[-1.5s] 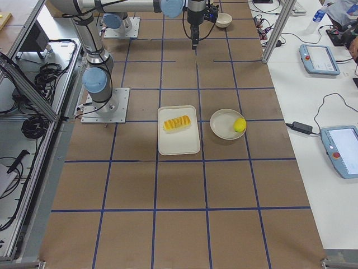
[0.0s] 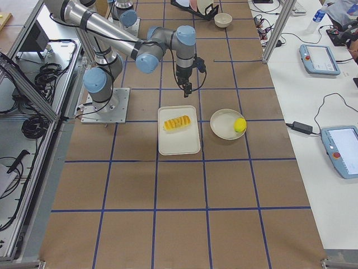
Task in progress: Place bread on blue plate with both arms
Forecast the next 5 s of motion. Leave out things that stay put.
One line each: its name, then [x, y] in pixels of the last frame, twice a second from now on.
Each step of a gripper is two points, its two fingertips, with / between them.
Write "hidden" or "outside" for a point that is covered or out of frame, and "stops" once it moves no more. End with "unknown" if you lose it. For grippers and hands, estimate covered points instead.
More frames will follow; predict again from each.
ridged yellow bread: [177, 123] [177, 123] [177, 123] [177, 123] [177, 123] [177, 123] [176, 122] [175, 118] [170, 105] [168, 92] [165, 78]
robot's right gripper: [180, 86]/[186, 97] [176, 96]/[181, 107] [177, 103]/[181, 114] [177, 109]/[182, 121] [178, 113]/[182, 124] [178, 115]/[183, 126] [179, 121]/[180, 125] [179, 121]/[180, 123] [175, 107]/[176, 108] [170, 92]/[171, 93] [169, 78]/[169, 79]

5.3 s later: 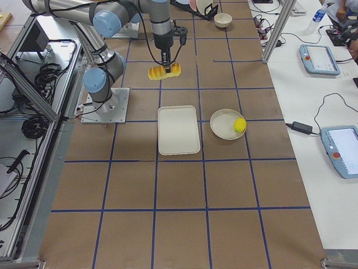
ridged yellow bread: [164, 71] [165, 62] [165, 54] [171, 47] [177, 40] [177, 41] [177, 46] [178, 53] [180, 56] [183, 58] [186, 57]
blue plate: [183, 1] hidden hidden hidden hidden hidden [198, 28] [199, 44] [198, 51] [196, 58] [196, 59]
robot's left gripper: outside outside outside outside outside outside [203, 21]/[203, 21] [205, 38]/[205, 38] [203, 46]/[203, 46] [206, 45]/[205, 47] [209, 27]/[207, 32]
robot's right gripper: [169, 71]/[169, 72] [169, 63]/[169, 64] [171, 54]/[170, 55] [175, 46]/[175, 48] [181, 38]/[181, 40] [183, 36]/[183, 38] [179, 46]/[179, 47] [182, 54]/[182, 55] [187, 57]/[187, 58] stops

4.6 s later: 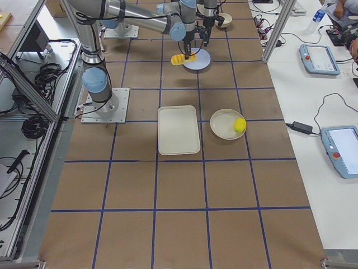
ridged yellow bread: [183, 58] [186, 57] [189, 55] stops
robot's left gripper: [207, 44]/[206, 46] [209, 25]/[207, 30] [207, 10]/[205, 16] outside/[203, 0] outside outside stops
robot's right gripper: [187, 58]/[187, 59] [187, 57]/[187, 58] [188, 56]/[188, 57] [194, 54]/[194, 54] [195, 54]/[195, 55] [194, 55]/[195, 56] [195, 51]/[197, 57] [196, 48]/[199, 56] [199, 47]/[202, 56] [200, 46]/[201, 54] [188, 37]/[188, 47]

